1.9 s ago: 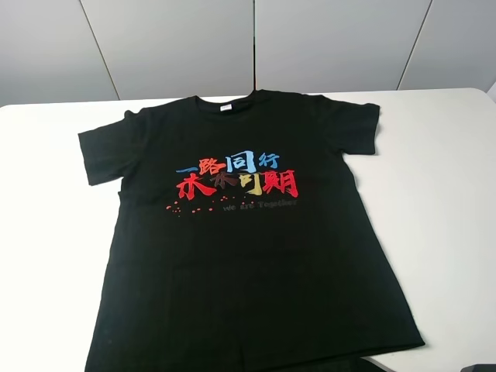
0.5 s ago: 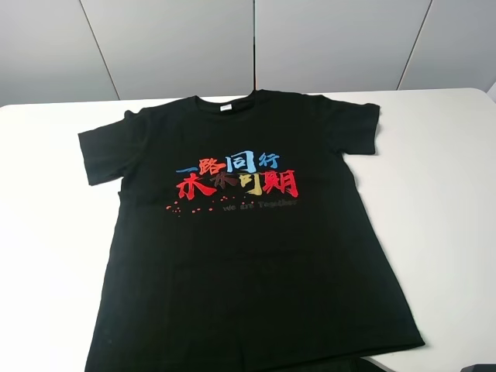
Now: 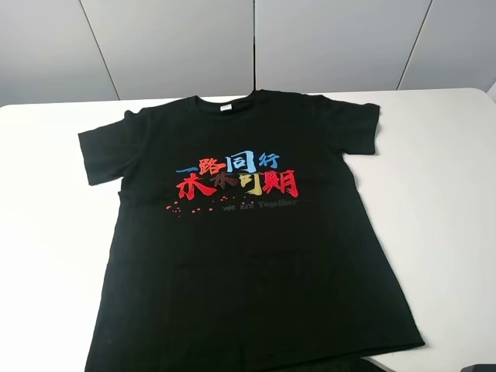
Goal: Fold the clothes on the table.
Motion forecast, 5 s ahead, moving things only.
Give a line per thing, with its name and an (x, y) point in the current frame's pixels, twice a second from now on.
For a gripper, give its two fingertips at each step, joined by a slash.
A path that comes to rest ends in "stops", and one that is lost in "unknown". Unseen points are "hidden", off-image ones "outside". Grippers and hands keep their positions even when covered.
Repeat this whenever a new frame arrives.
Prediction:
left gripper: outside outside outside (40, 145)/(38, 139) (58, 161)/(61, 155) (85, 187)/(96, 180) (111, 211)/(129, 203) (118, 214)/(136, 207) (121, 219)/(135, 209) (118, 221)/(130, 207) (117, 219)/(130, 206)
right gripper: outside outside outside (415, 71)/(419, 66) (400, 95)/(407, 88) (375, 133)/(389, 123) (352, 168)/(372, 157) (350, 179)/(369, 168) (347, 184)/(366, 174) (325, 183)/(344, 175) (330, 187)/(348, 178)

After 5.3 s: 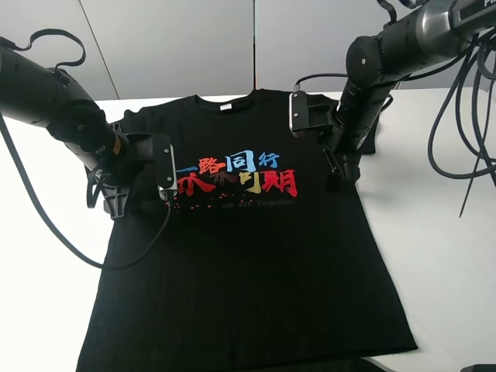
black printed T-shirt: (237, 226) (237, 226) (237, 226) (237, 226) (237, 226) (237, 226) (235, 223) (234, 222) (234, 221) (236, 219) (241, 212)
left gripper: (117, 219)/(130, 205) (118, 218)/(130, 205) (116, 217)/(129, 205) (115, 217)/(129, 204) (115, 216)/(129, 204) (120, 216)/(131, 205) (122, 218)/(130, 207) (122, 219)/(130, 208) (122, 219)/(130, 208) (122, 218)/(131, 207) (122, 210)/(131, 200)
right gripper: (332, 189)/(350, 180) (339, 189)/(355, 182) (339, 190)/(355, 185) (340, 190)/(355, 187) (340, 191)/(355, 187) (340, 191)/(355, 187) (340, 191)/(355, 187) (341, 191)/(354, 188) (343, 190)/(352, 187) (344, 187)/(350, 185) (345, 174)/(349, 171)

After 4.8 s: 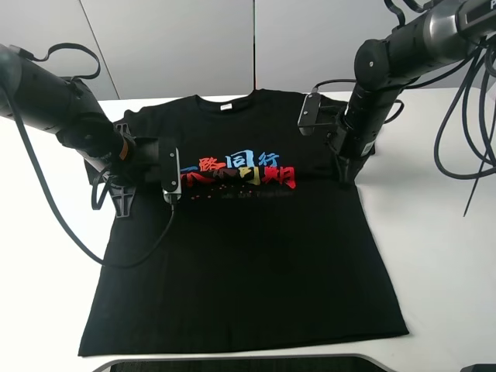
black printed T-shirt: (238, 217) (244, 204) (242, 168) (238, 118) (236, 119) (236, 147) (231, 144) (229, 142) (233, 157) (236, 181) (237, 177)
left gripper: (123, 217)/(131, 206) (121, 199)/(130, 190) (103, 165)/(115, 155) (72, 117)/(86, 107) (42, 116)/(60, 104) (19, 155)/(40, 141) (7, 147)/(29, 133) (20, 139)/(40, 125) (45, 161)/(62, 144) (48, 207)/(71, 184) (55, 195)/(74, 172)
right gripper: (344, 184)/(349, 182) (346, 158)/(350, 155) (363, 111)/(371, 110) (392, 52)/(409, 58) (405, 36)/(443, 53) (409, 56)/(466, 76) (402, 42)/(452, 74) (389, 65)/(422, 97) (378, 134)/(397, 151) (370, 179)/(382, 190) (353, 159)/(363, 166)

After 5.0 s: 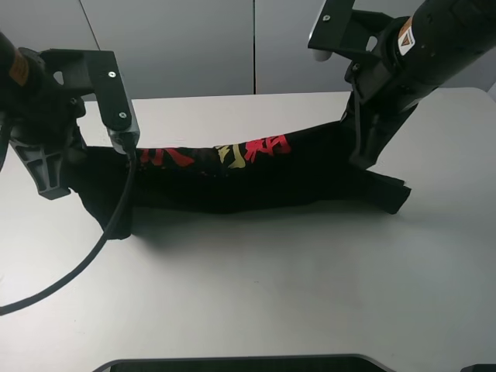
black printed T-shirt: (237, 177) (243, 177) (246, 168) (245, 175) (245, 172) (246, 173) (245, 176) stops
left gripper: (55, 195)/(74, 172) (101, 185)/(114, 171) (115, 180)/(125, 170) (121, 182)/(131, 171) (119, 180)/(130, 169) (126, 189)/(136, 176) (127, 193)/(138, 179) (130, 199)/(140, 180) (134, 177)/(141, 158) (138, 148)/(140, 129) (138, 136)/(144, 123)
right gripper: (353, 159)/(363, 166) (340, 149)/(349, 155) (341, 143)/(348, 146) (332, 150)/(339, 152) (332, 152)/(339, 154) (331, 152)/(337, 154) (327, 159)/(335, 161) (322, 155)/(333, 161) (333, 138)/(349, 145) (348, 119)/(369, 125) (371, 113)/(405, 120)

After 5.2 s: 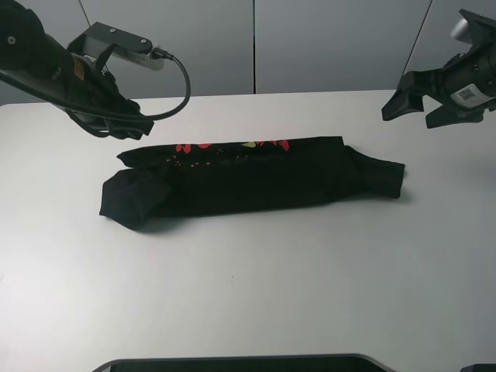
black printed T-shirt: (244, 178) (244, 178) (244, 178) (244, 178) (243, 178) (251, 178) (263, 177) (329, 190) (318, 184) (298, 185) (279, 192)
left gripper: (136, 137)/(147, 128) (136, 132)/(147, 117) stops
right gripper: (385, 115)/(429, 123) (352, 141)/(393, 149) (340, 162)/(377, 170) (332, 168)/(369, 176) (329, 169)/(361, 177) (332, 166)/(357, 177) (340, 157)/(358, 174) (393, 173)/(416, 185) (364, 129)/(378, 153) (313, 117)/(327, 143) (260, 148)/(279, 171)

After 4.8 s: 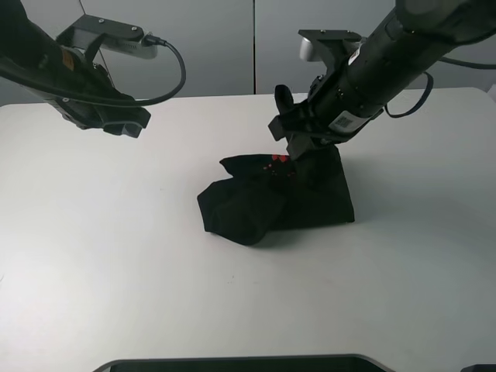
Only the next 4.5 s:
black printed T-shirt: (282, 190) (275, 195) (264, 200) (264, 202) (264, 202) (264, 202) (264, 202) (260, 206) stops
left gripper: (136, 134)/(146, 119) (136, 134)/(147, 118) (137, 133)/(147, 117) (137, 133)/(147, 117) (137, 134)/(147, 118) (140, 135)/(149, 120) (141, 134)/(150, 119) (143, 131)/(152, 115) (152, 134)/(160, 120) (163, 139)/(171, 127)
right gripper: (273, 132)/(292, 153) (247, 162)/(267, 185) (226, 183)/(246, 201) (224, 191)/(230, 213) (248, 170)/(266, 176) (258, 180)/(275, 178) (234, 205)/(252, 207) (170, 258)/(198, 257) (172, 239)/(197, 239) (191, 199)/(213, 203)

